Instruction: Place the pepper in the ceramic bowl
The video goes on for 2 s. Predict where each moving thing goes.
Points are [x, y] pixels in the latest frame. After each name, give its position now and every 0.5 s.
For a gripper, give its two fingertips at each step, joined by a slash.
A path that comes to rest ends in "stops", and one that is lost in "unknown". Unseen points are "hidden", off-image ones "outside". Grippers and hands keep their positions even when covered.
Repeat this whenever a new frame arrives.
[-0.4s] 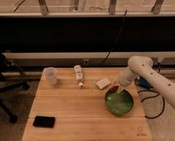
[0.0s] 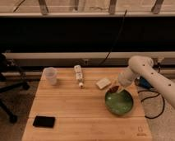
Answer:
dark red pepper: [113, 89] [114, 89] [115, 92] [117, 99] [118, 101]
robot's right gripper: [115, 92]/[112, 87] [116, 93]/[111, 87] [121, 101]/[108, 87] [123, 102]/[110, 88] [128, 98]/[115, 83]

